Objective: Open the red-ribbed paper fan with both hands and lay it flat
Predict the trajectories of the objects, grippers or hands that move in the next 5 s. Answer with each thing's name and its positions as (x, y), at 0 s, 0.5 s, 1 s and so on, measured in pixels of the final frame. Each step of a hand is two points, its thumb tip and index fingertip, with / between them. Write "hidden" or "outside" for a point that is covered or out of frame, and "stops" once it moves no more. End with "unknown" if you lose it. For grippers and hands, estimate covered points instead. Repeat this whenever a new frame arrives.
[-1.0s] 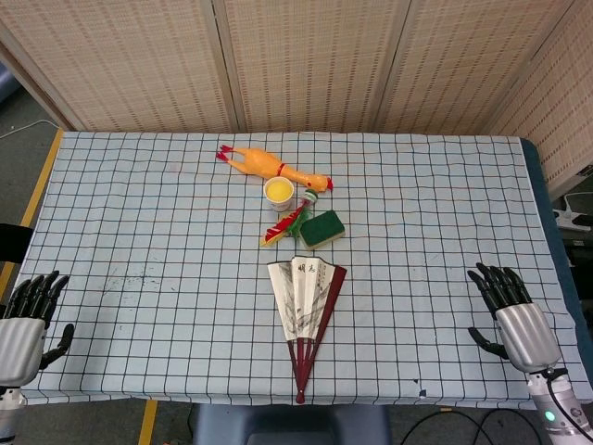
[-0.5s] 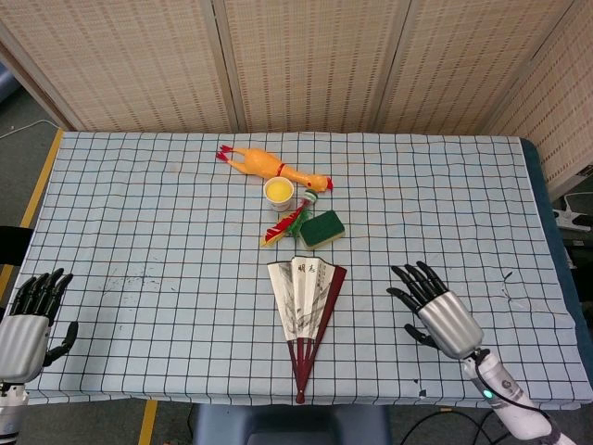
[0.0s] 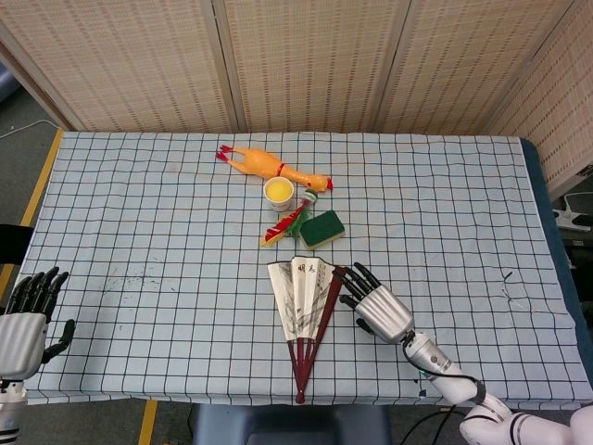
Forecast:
red-ribbed paper folding fan: (306, 309) (306, 309) (303, 307) (289, 300) (251, 276) (214, 270) (194, 271) (187, 271) (180, 274) (177, 265) (212, 248)
left robot hand: (71, 321)/(68, 273) (73, 322)/(70, 273) (73, 321)/(69, 273) (74, 320)/(69, 272) (91, 317)/(95, 295) (141, 318)/(144, 263) (168, 302)/(157, 257) (186, 290)/(183, 251) (187, 281)/(189, 251) (172, 278)/(177, 254) (160, 283)/(168, 265)
right robot hand: (358, 321)/(340, 298) (337, 320)/(321, 299) (322, 312)/(310, 298) (305, 302)/(296, 290) (274, 272)/(267, 261) (241, 262)/(235, 252) (222, 258)/(217, 249) (217, 259)/(211, 250) (213, 264)/(206, 254) (217, 259)/(210, 251) (256, 240)/(248, 233)

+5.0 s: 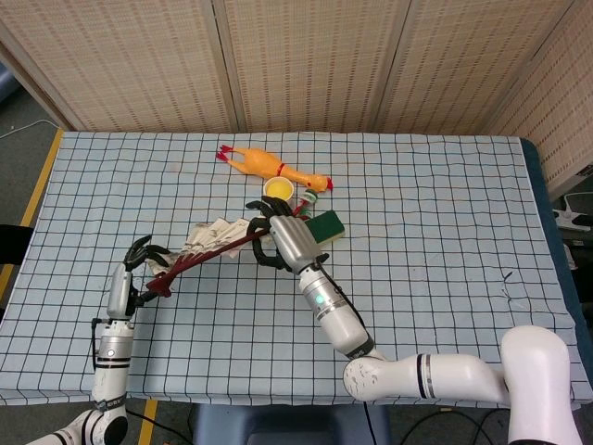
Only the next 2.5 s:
red-ribbed paper folding fan: (212, 248) (230, 230) (239, 224) (250, 251) (260, 266) (264, 272)
left robot hand: (160, 283)/(168, 265) (140, 269)/(142, 258) (129, 276)/(130, 261) (125, 294)/(128, 269) (130, 297)/(126, 260) (99, 314)/(89, 268)
right robot hand: (256, 240)/(248, 233) (295, 240)/(286, 229) (323, 248)/(315, 236) (345, 270)/(336, 254) (363, 304)/(344, 261) (433, 324)/(424, 265)

